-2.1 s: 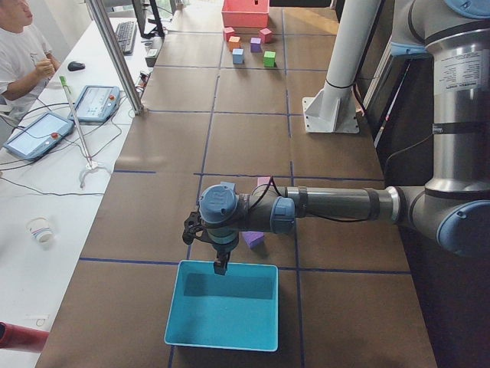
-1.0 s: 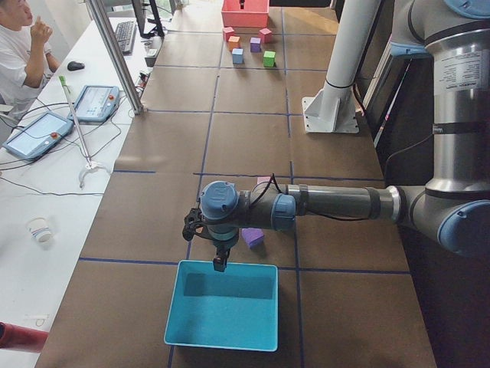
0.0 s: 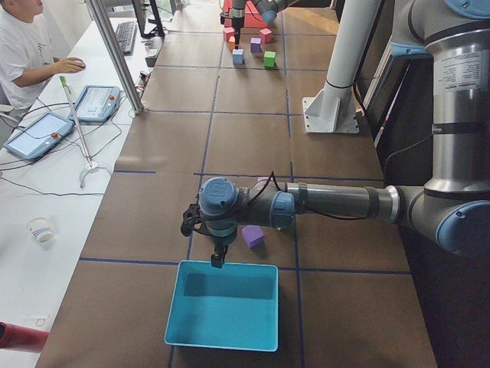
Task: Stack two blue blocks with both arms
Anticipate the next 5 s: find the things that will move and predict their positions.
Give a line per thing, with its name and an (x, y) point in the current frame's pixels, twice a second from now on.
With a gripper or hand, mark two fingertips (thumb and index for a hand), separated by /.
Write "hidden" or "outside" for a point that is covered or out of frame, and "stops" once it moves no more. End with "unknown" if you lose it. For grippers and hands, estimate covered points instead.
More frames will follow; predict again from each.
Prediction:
light blue block: (237, 56) (237, 56) (237, 56) (233, 62) (229, 69) (226, 85) (226, 101) (228, 106) (230, 110) stops
left gripper: (217, 267)/(219, 261) (217, 267)/(219, 261) (217, 268)/(220, 261) (218, 268)/(220, 262) (218, 268)/(220, 262) (219, 269)/(221, 263) (219, 271)/(221, 265) (219, 271)/(222, 265) (217, 269)/(219, 263) (204, 257)/(208, 250) (202, 234)/(207, 227)
right gripper: (237, 48)/(237, 45) (239, 53)/(239, 50) (240, 59)/(240, 55) (236, 66)/(236, 62) (232, 73)/(232, 69) (229, 91)/(229, 86) (226, 105)/(226, 100) (224, 106)/(224, 101) (221, 97)/(221, 92) (214, 53)/(213, 49) outside
hand on the left: (75, 61)/(84, 64) (75, 61)/(84, 64) (75, 61)/(84, 64) (75, 61)/(84, 64) (75, 61)/(84, 64) (75, 61)/(84, 64) (71, 58)/(80, 60) (61, 49)/(69, 50) (50, 41)/(59, 41) (40, 34)/(48, 31) (39, 33)/(47, 29)

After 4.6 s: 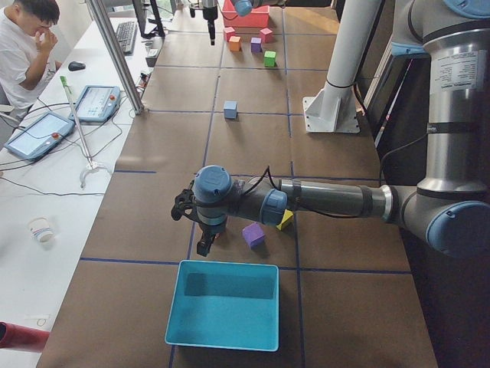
light blue block: hidden hidden (227, 192) (227, 192) (226, 190) (226, 187) (226, 178) (229, 144) (231, 110) (231, 99) (229, 100)
left gripper: (201, 255)/(206, 248) (203, 229)/(207, 223) (204, 204)/(207, 198) (214, 196)/(217, 191) (218, 194)/(222, 189) (220, 192)/(224, 187) (222, 185)/(226, 179) (226, 150)/(228, 145) (229, 114)/(231, 110) (229, 104)/(230, 100) (226, 105)/(227, 101)
hand on the left: (38, 33)/(47, 30) (39, 33)/(47, 29) (39, 33)/(47, 29) (38, 33)/(45, 28) (35, 26)/(41, 23) (31, 16)/(37, 14) (29, 11)/(35, 11) (40, 35)/(46, 34) (51, 59)/(57, 57) (54, 70)/(59, 69) (51, 74)/(56, 74)

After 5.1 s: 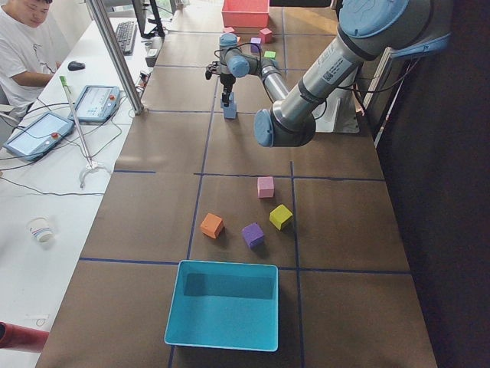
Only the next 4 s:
left gripper: (225, 106)/(227, 101) (220, 104)/(222, 100) (215, 106)/(217, 102) (191, 163)/(195, 159) (182, 208)/(187, 203) (197, 234)/(202, 228) (213, 259)/(217, 253) (223, 276)/(227, 270) (223, 277)/(227, 270)
hand on the left: (51, 75)/(55, 76) (50, 76)/(55, 77) (50, 76)/(54, 77) (49, 76)/(54, 77) (48, 70)/(51, 70) (45, 55)/(45, 50) (42, 40)/(39, 30) (41, 31)/(38, 20) (41, 32)/(44, 30)

